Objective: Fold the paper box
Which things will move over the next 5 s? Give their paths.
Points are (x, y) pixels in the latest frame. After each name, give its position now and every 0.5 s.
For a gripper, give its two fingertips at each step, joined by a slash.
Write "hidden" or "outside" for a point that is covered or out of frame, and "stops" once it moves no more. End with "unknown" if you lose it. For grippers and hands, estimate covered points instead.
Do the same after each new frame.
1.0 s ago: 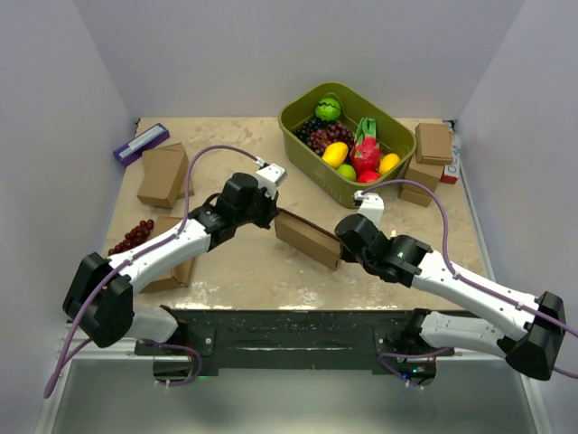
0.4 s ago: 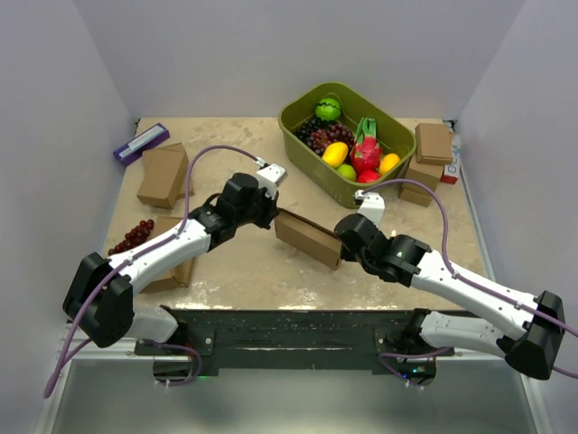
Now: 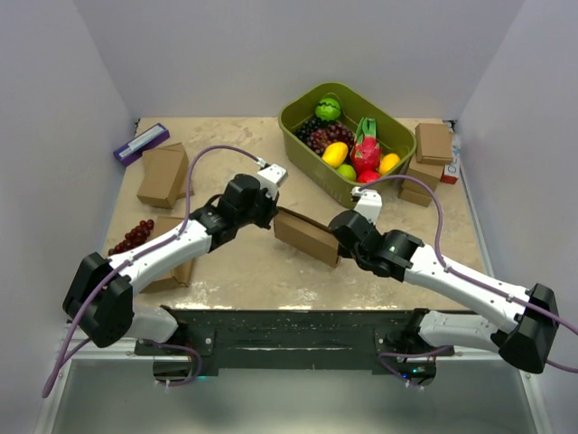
brown cardboard box: (307, 237) (307, 237) (306, 238) (303, 240) (298, 242) stops
robot's left gripper: (278, 212)/(278, 212) (278, 213)/(278, 213) (278, 213)/(278, 213) (272, 217)/(277, 220) (262, 216)/(280, 228) (257, 211)/(277, 214) (260, 211)/(278, 213) (261, 217)/(275, 218) (263, 215)/(273, 216) stops
robot's right gripper: (344, 240)/(344, 240) (343, 239)/(343, 239) (339, 246)/(339, 246) (340, 245)/(340, 245) (334, 244)/(335, 244) (331, 244)/(331, 244) (331, 244)/(331, 244) (331, 244)/(331, 244) (312, 250)/(336, 253) (324, 245)/(342, 251) (326, 250)/(338, 254)

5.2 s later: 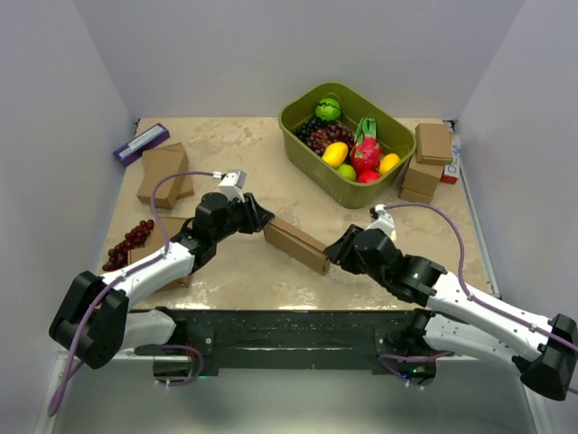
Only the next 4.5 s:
robot's left gripper: (265, 214)/(272, 215) (265, 214)/(272, 214) (250, 211)/(269, 213) (247, 208)/(258, 208) (249, 215)/(259, 215) (253, 219)/(260, 219) (257, 222)/(260, 222) (258, 221)/(260, 221) (258, 216)/(260, 216) (247, 241)/(259, 242)
robot's right gripper: (326, 250)/(335, 254) (326, 254)/(330, 256) (326, 253)/(329, 255) (326, 253)/(329, 254) (326, 253)/(329, 254) (326, 253)/(329, 254) (326, 252)/(329, 254) (326, 251)/(329, 252) (328, 239)/(329, 239) (317, 260)/(325, 260)

